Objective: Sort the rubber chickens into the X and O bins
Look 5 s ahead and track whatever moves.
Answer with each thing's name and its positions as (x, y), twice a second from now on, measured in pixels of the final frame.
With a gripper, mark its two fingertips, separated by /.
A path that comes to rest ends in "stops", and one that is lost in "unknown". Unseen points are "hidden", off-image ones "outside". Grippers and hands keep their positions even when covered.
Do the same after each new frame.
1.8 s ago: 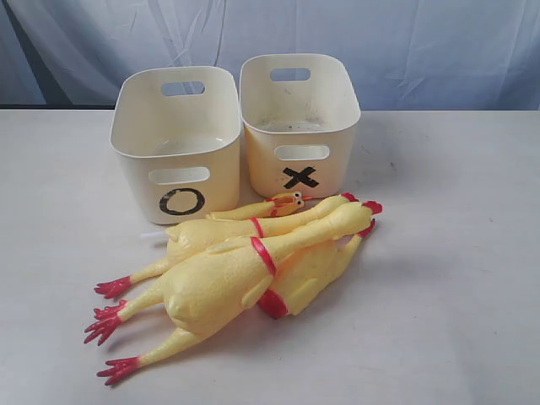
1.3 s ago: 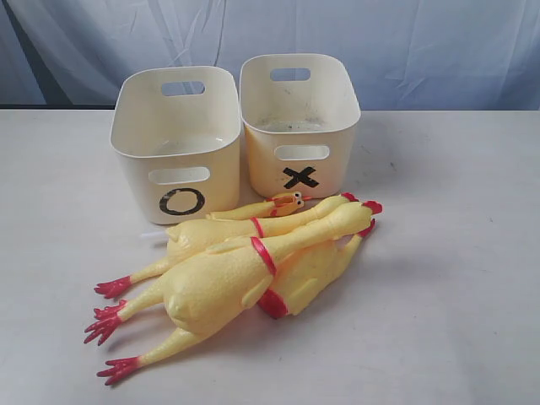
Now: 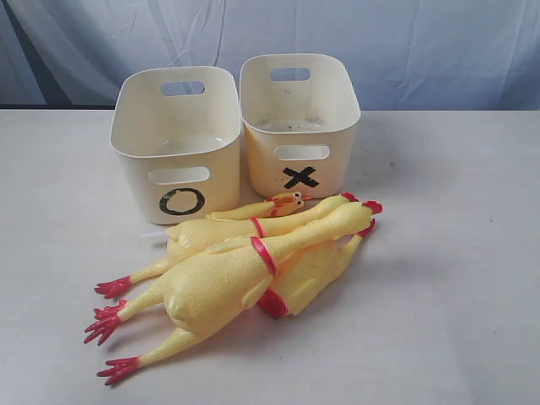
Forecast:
robot's left gripper: outside outside outside outside (5, 67)/(5, 67) (136, 114)/(136, 114) (275, 167)/(275, 167) (300, 216)/(301, 216) (318, 204)/(318, 204) (322, 177)/(322, 177) (301, 185)/(301, 186)

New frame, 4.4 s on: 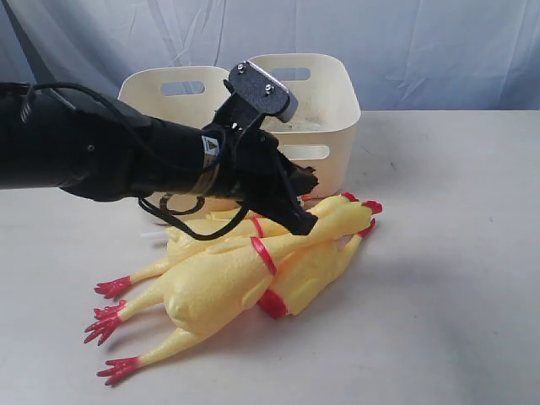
whole yellow rubber chicken: (226, 283) (226, 283) (226, 283) (226, 283) (226, 283) (226, 283) (225, 283) (222, 271) (163, 191) (95, 101) (45, 38)
robot's left gripper: (321, 192)/(321, 192) (309, 173)/(309, 173) (315, 214)/(315, 214) (299, 221)/(315, 252) (294, 234)/(315, 271) (291, 235)/(308, 271) (293, 245)/(304, 267) (292, 232)/(302, 253) (238, 196)/(249, 216) (167, 41)/(181, 66) outside

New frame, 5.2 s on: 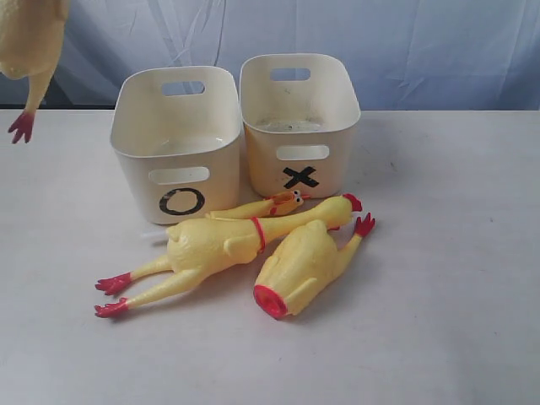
whole yellow rubber chicken: (32, 21) (64, 13) (115, 18) (136, 40) (156, 76) (172, 106) (178, 110) (181, 114) stops
robot's left gripper: outside outside outside outside (147, 11)/(162, 7) (161, 45)/(174, 40) (168, 66)/(180, 61) (165, 71)/(193, 58) (156, 14)/(190, 16) outside outside

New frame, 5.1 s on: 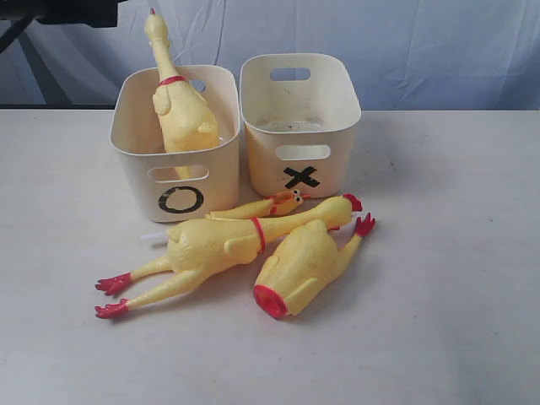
robot's left gripper: outside (138, 10)/(138, 10) outside (34, 51)/(34, 51) (80, 83)/(80, 83) (102, 174)/(102, 174) (143, 256)/(143, 256) (151, 255)/(184, 285) (156, 290)/(187, 319) (156, 271)/(182, 300) (160, 285)/(180, 308)

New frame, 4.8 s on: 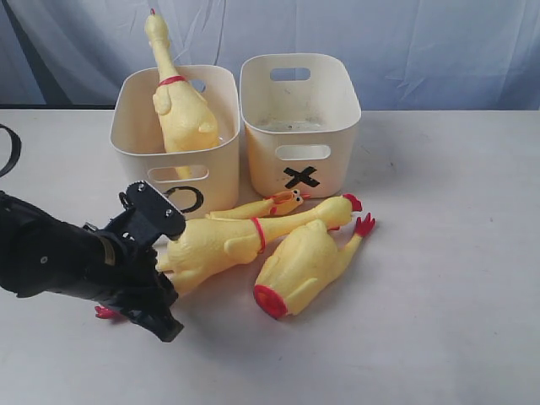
whole yellow rubber chicken: (223, 246) (224, 246) (224, 246) (224, 248) (219, 247) (210, 245) (197, 239) (181, 209) (207, 206) (168, 144) (130, 83)
headless rubber chicken body: (305, 266) (305, 266) (305, 265) (305, 265) (303, 265) (299, 266) (294, 267) stops
rubber chicken head with white tube: (240, 216) (240, 216) (240, 216) (240, 216) (238, 216) (235, 216) (228, 217) (225, 222) stops
robot's left gripper: (160, 280)/(180, 303) (165, 283)/(181, 301) (164, 280)/(184, 302) (162, 293)/(182, 315) (166, 301)/(177, 313) (157, 312)/(166, 323) (146, 288)/(155, 298) (136, 250)/(146, 261) (148, 248)/(155, 260) (139, 139)/(150, 151) (161, 55)/(175, 61)

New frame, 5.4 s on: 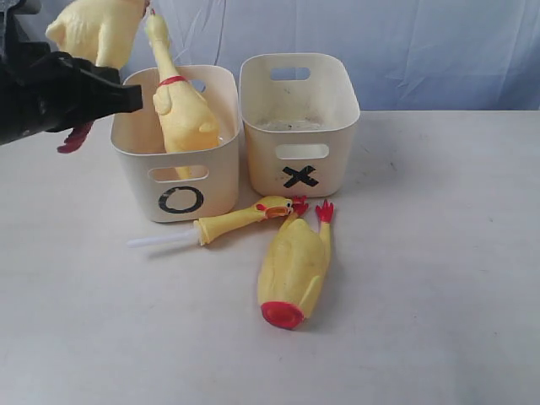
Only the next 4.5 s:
whole yellow rubber chicken: (100, 34) (113, 65) (114, 79) (80, 36) (100, 18) (120, 15) (142, 35) (157, 50) (166, 61) (170, 64)
robot's left gripper: (112, 71)/(126, 72) (99, 114)/(111, 117) (99, 115)/(111, 119) (84, 80)/(96, 79) (111, 48)/(124, 49) (150, 47)/(162, 48) (165, 79)/(175, 79) (182, 91)/(191, 91) (187, 110)/(196, 109) (190, 109)/(199, 108)

